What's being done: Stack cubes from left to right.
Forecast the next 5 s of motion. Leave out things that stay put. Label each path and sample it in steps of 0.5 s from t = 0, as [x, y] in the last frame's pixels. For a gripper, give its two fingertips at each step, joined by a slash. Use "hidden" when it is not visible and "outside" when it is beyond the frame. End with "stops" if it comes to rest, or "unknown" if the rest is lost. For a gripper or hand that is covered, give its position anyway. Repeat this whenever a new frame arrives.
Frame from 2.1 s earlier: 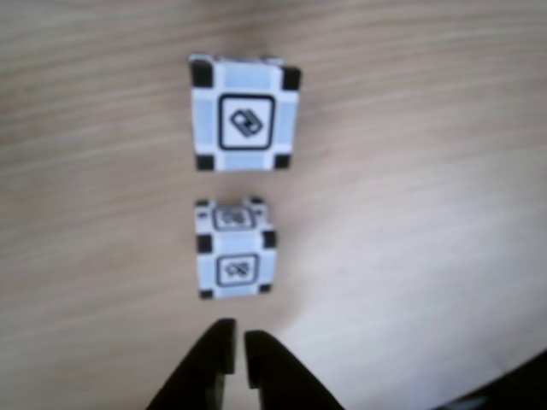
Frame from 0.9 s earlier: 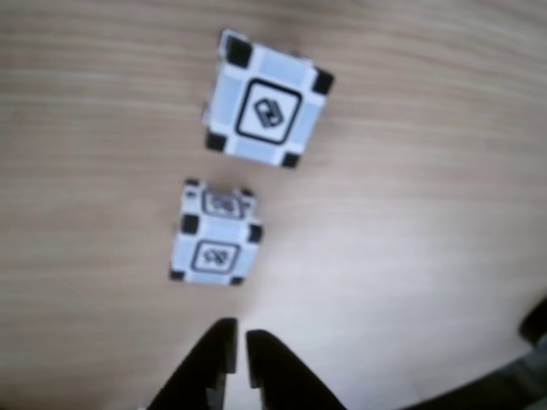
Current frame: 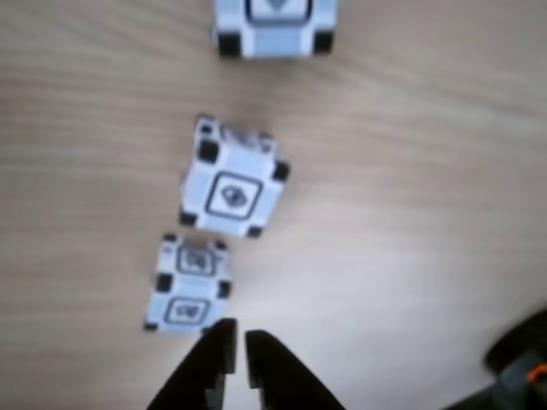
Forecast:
white cube with overlapping diamond symbol: [275, 2] [291, 141] [324, 161] [323, 159] [350, 182] [385, 210] [416, 277] [447, 354] [412, 374] [370, 360] [355, 352]
white cube with paperclip symbol: [233, 179] [219, 273] [222, 292] [224, 293] [246, 323] [272, 361] [273, 385] [266, 406] hidden hidden hidden
black robot gripper: [227, 321]/[255, 333] [227, 321]/[270, 331] [227, 322]/[348, 323] [226, 322]/[514, 367] [226, 322]/[545, 384] [226, 322]/[545, 395] [226, 322]/[545, 397] [226, 322]/[545, 397] [227, 321]/[545, 373] [225, 322]/[509, 341] [224, 322]/[483, 332]

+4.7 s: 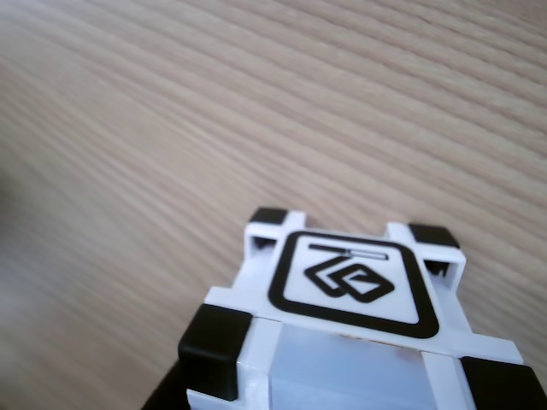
white cube with paperclip symbol: hidden hidden hidden hidden [289, 142] [327, 83] [365, 24] hidden hidden hidden [368, 0]
black robot gripper: [224, 322]/[483, 332] [224, 322]/[483, 332] [224, 322]/[483, 332] [224, 322]/[483, 332] [224, 322]/[483, 332] [224, 322]/[483, 332] [225, 322]/[484, 332] [225, 322]/[484, 332] [225, 322]/[484, 332] [225, 322]/[484, 332] [225, 322]/[496, 340]

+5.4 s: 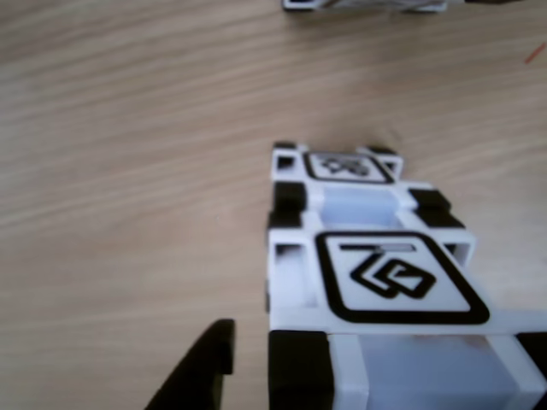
white cube with overlapping diamond symbol: [396, 346] [382, 348] [369, 351] [369, 377] [364, 408] [319, 408] [335, 408] hidden hidden hidden hidden
white cube with paperclip symbol: [389, 0] [389, 0] [389, 0] [416, 35] [441, 104] [391, 200] [391, 230] [447, 321] [438, 340] [415, 339] [388, 340]
black robot gripper: [226, 322]/[545, 372] [226, 322]/[545, 379] [226, 322]/[545, 386] [226, 322]/[545, 389] [227, 322]/[545, 389] [227, 322]/[545, 389] [227, 322]/[545, 389] [226, 322]/[545, 389] [226, 322]/[545, 378] [226, 322]/[544, 364] [225, 322]/[532, 349]

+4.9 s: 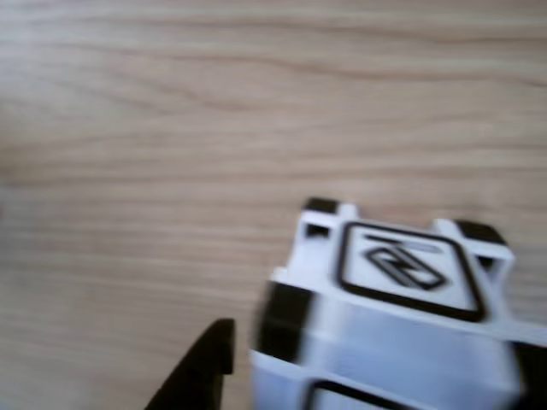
white cube with overlapping diamond symbol: hidden hidden hidden hidden hidden [239, 273] [249, 249] [270, 202] [281, 179] [280, 179] [316, 200]
white cube with paperclip symbol: [396, 337] [357, 349] stops
black robot gripper: [226, 322]/[543, 353] [223, 322]/[488, 335] [223, 322]/[481, 332] stops

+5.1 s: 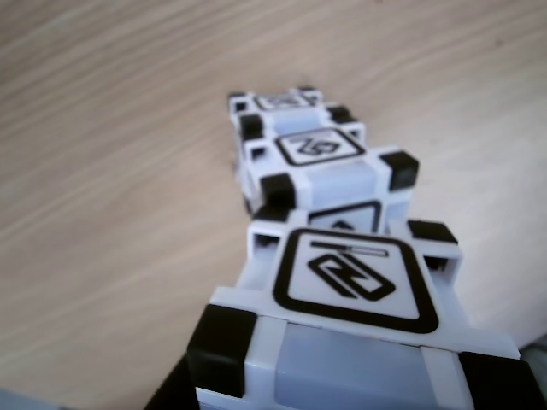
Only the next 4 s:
white cube with overlapping diamond symbol: [325, 205] [329, 206] [341, 210] [340, 226] [327, 248] [315, 269] [265, 362] [239, 404] [249, 406]
white cube with paperclip symbol: [356, 351] [356, 353] [388, 355] [396, 366] [373, 381] [350, 397] [284, 408] hidden hidden
black robot gripper: [226, 322]/[484, 332] [226, 322]/[485, 333] [226, 322]/[522, 363] [226, 322]/[545, 384] [226, 322]/[545, 386] [226, 322]/[545, 389] [226, 322]/[545, 386] [226, 322]/[489, 367] [227, 321]/[255, 333]

